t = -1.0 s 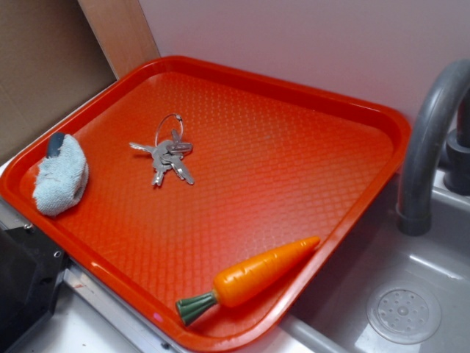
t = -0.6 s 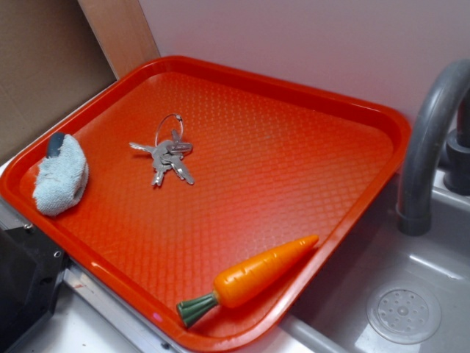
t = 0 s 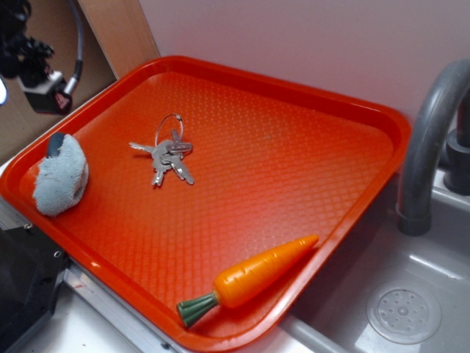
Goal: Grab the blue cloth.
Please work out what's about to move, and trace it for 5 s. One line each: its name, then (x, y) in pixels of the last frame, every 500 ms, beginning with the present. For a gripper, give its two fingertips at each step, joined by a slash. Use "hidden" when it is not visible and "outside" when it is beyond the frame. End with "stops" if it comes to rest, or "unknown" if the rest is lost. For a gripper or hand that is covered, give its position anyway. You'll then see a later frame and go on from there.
light blue cloth: (62, 177) (62, 178) (66, 184) (73, 186) (74, 186) (74, 186) (74, 186) (74, 186) (73, 188) (71, 189) (67, 188)
dark green toy cucumber: (54, 152) hidden hidden (65, 146) stops
robot's right gripper: outside/(52, 103) (46, 168)/(88, 176) (54, 178)/(85, 185) (49, 141)/(64, 144) (62, 48)/(70, 52) (42, 52)/(60, 65) (42, 108)/(70, 131) (40, 138)/(67, 162) (55, 154)/(77, 176) (66, 173)/(77, 184) (66, 175)/(73, 182)

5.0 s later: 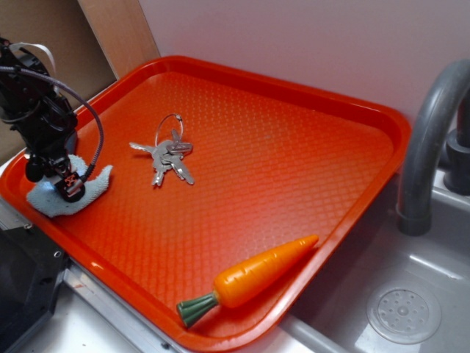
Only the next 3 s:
light blue cloth: (67, 188) (57, 180) (82, 201) (84, 202) (86, 202) (85, 189) (79, 180)
robot's right gripper: (66, 175)/(73, 182) (61, 169)/(68, 176) (47, 151)/(64, 174) (49, 165)/(69, 197) (66, 184)/(85, 215) (72, 176)/(88, 199) (65, 174)/(74, 185)

